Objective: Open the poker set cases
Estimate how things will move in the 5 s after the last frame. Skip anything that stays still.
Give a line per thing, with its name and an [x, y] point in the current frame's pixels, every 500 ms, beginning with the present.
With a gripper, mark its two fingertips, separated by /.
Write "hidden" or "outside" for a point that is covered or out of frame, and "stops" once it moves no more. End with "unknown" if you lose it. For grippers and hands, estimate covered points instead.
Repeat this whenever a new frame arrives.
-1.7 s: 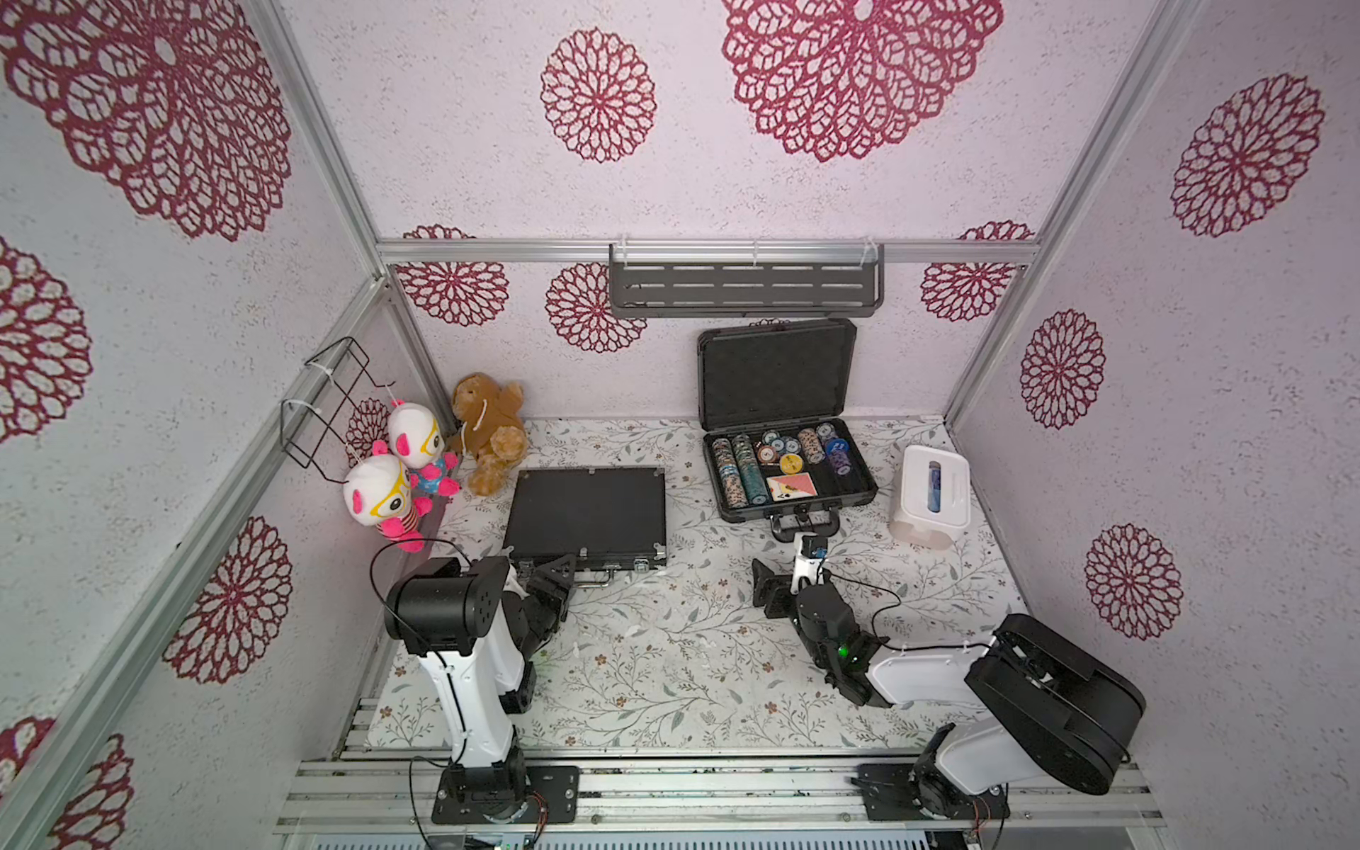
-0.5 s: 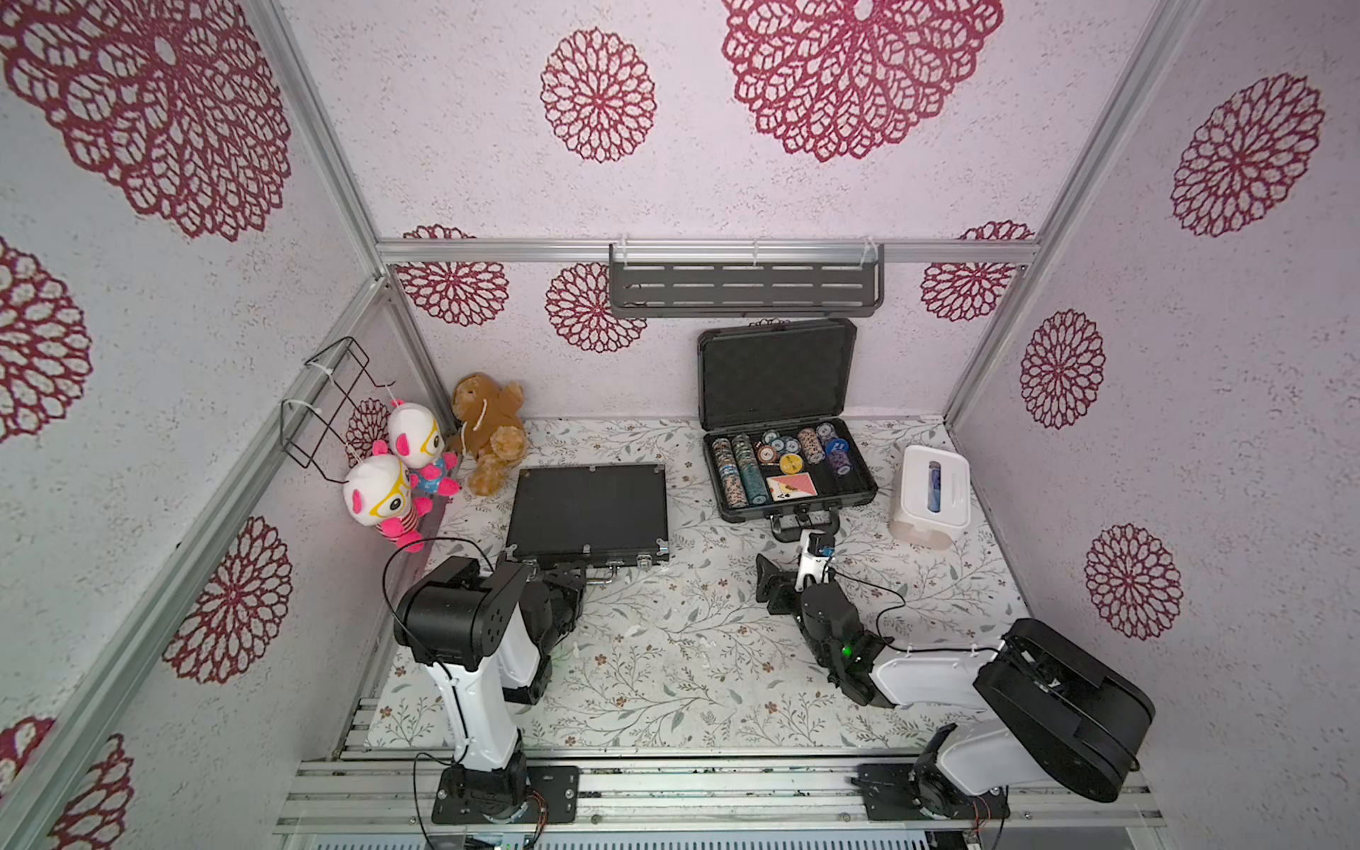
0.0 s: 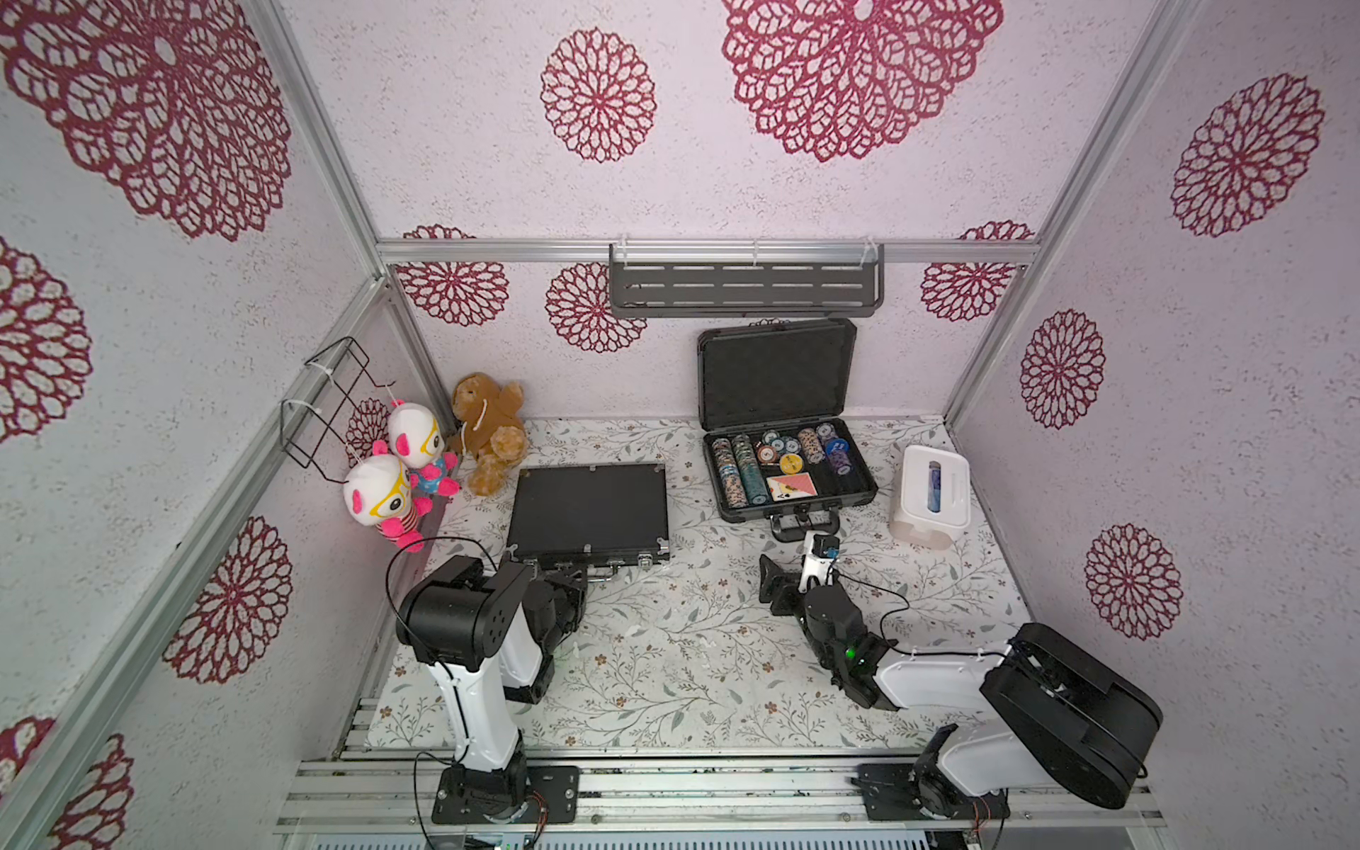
robot's left gripper: [585, 581]/[586, 573] [588, 580]/[587, 575] [593, 584]/[593, 578] [567, 590]/[567, 584] [590, 563]/[590, 558] [597, 558]/[596, 552] [598, 559]/[598, 553] [601, 559]/[601, 553] [601, 558]/[600, 552] [597, 567]/[596, 561] [596, 576]/[595, 570]
robot's right gripper: [762, 558]/[802, 559] [760, 557]/[809, 561] [715, 553]/[752, 573] [665, 557]/[688, 579] [657, 568]/[670, 593] [667, 553]/[671, 577] [665, 548]/[666, 569] [665, 541]/[666, 563] [663, 541]/[663, 558] [659, 548]/[660, 563] [658, 557]/[659, 573]

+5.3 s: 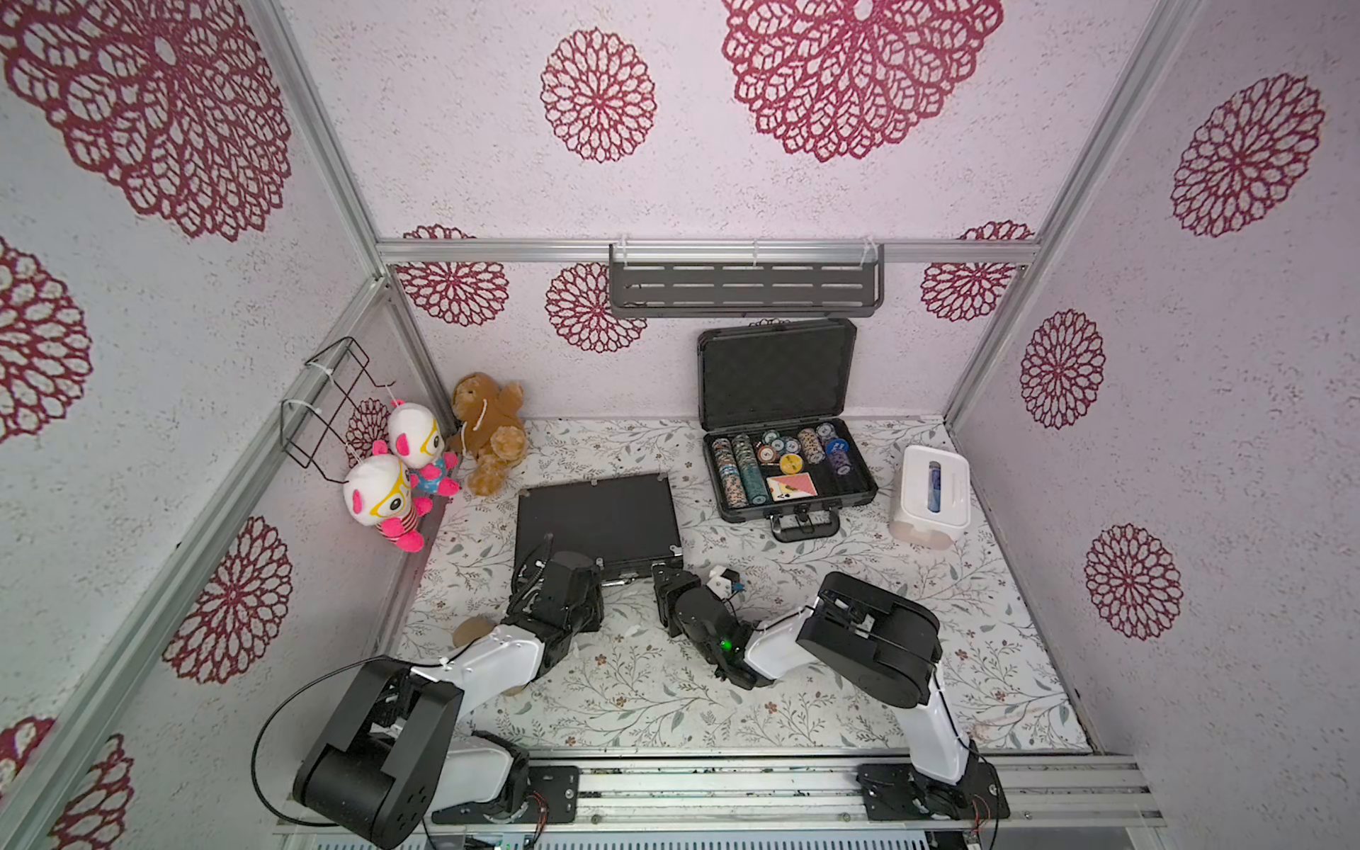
black poker case with silver latches: [597, 529] [597, 531] [597, 531] [585, 530] [592, 536] [631, 531] [631, 531] [631, 531] [616, 525] stops
robot's left gripper: [596, 584]/[596, 578] [597, 585]/[596, 579] [597, 585]/[596, 580] [586, 581]/[585, 576] [593, 594]/[593, 588] [624, 591]/[630, 561] [577, 547]/[611, 510] [526, 568]/[561, 533] stops
robot's right gripper: [658, 567]/[660, 583] [663, 576]/[666, 592] [671, 568]/[678, 589] [651, 553]/[661, 574] [689, 559]/[700, 580] [711, 555]/[725, 577] [698, 548]/[722, 568] [676, 539]/[709, 551] [655, 526]/[688, 538] [674, 548]/[703, 566] [665, 543]/[685, 568]

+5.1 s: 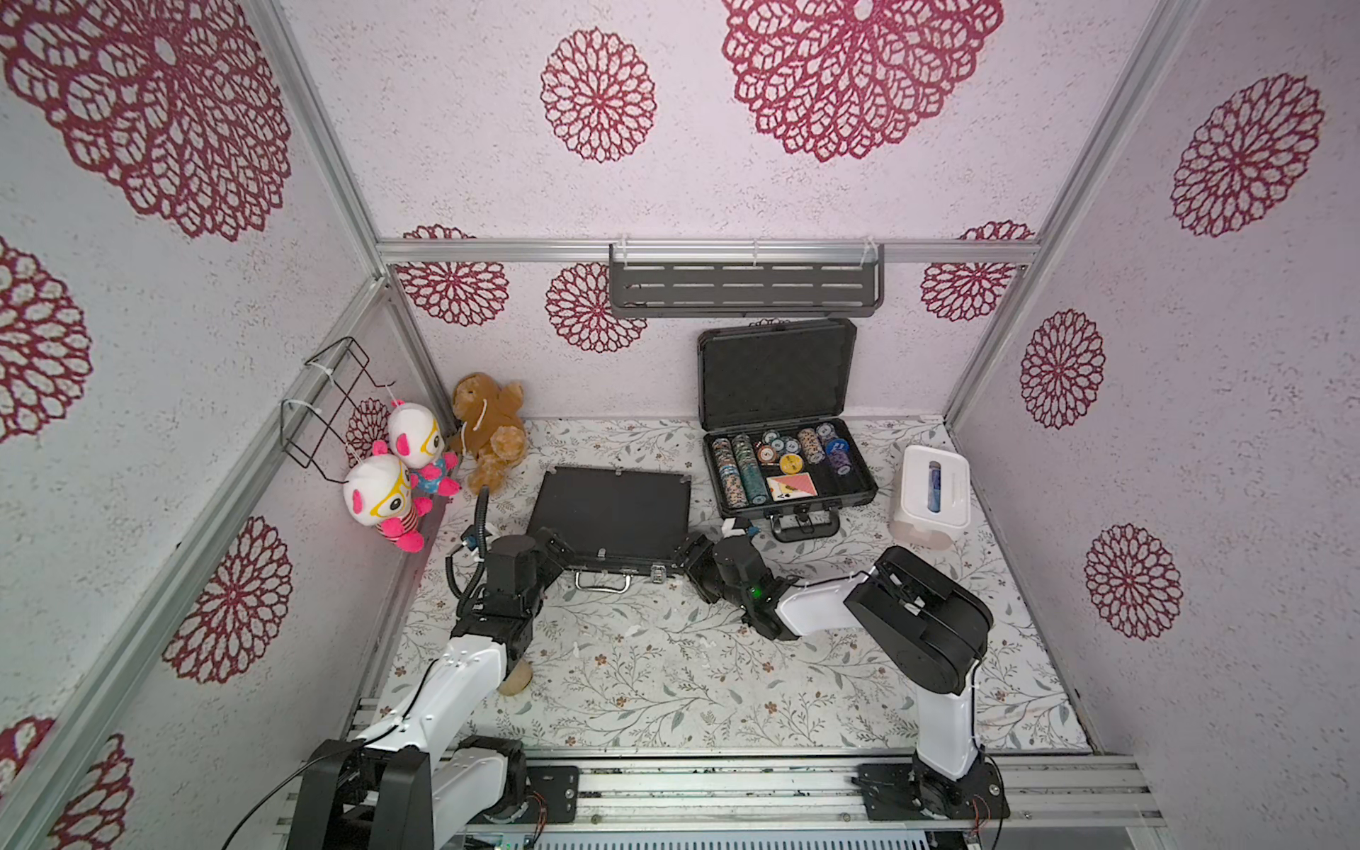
robot's right gripper: [666, 542]/[685, 568] [662, 541]/[680, 567] [659, 529]/[676, 555] [653, 527]/[672, 551] [624, 576]/[650, 595] [623, 570]/[649, 590] [624, 563]/[651, 580] [623, 563]/[653, 578] [620, 566]/[651, 577] [616, 566]/[645, 573] [622, 551]/[649, 560]

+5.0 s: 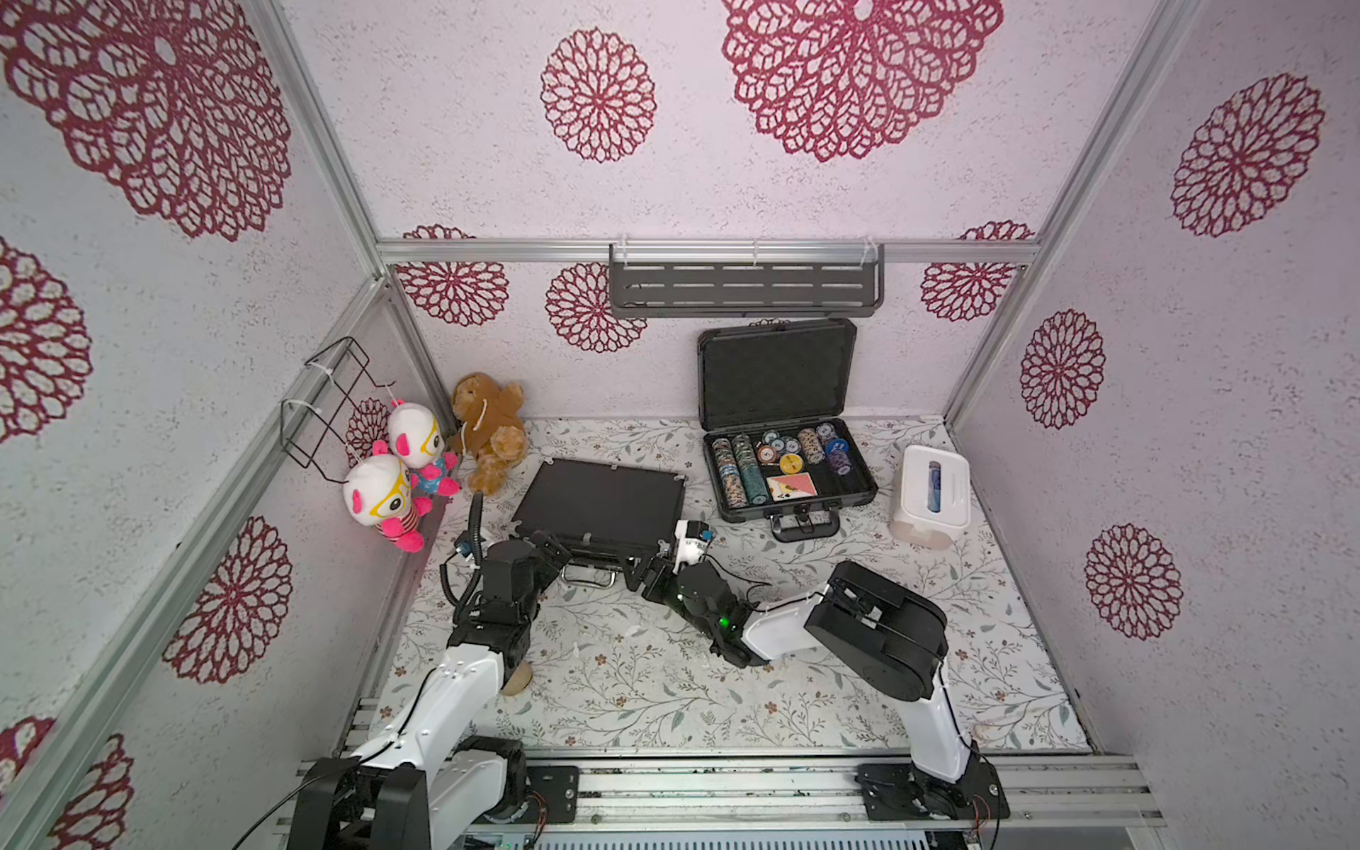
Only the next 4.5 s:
black poker case with silver latches: [599, 516] [599, 513] [603, 488] [605, 475] stops
robot's left gripper: [517, 572]/[550, 535] [516, 570]/[548, 533] [515, 570]/[547, 532] [517, 571]/[549, 534] [523, 574]/[557, 538] [532, 572]/[565, 536] [531, 568]/[566, 532] [512, 556]/[553, 525] [451, 544]/[503, 517] [454, 549]/[508, 531]
robot's right gripper: [622, 552]/[650, 561] [621, 505]/[649, 516] [634, 421]/[665, 435] [638, 398]/[672, 413] [712, 458]/[763, 457] [866, 544]/[922, 555] [890, 543]/[946, 554] stops

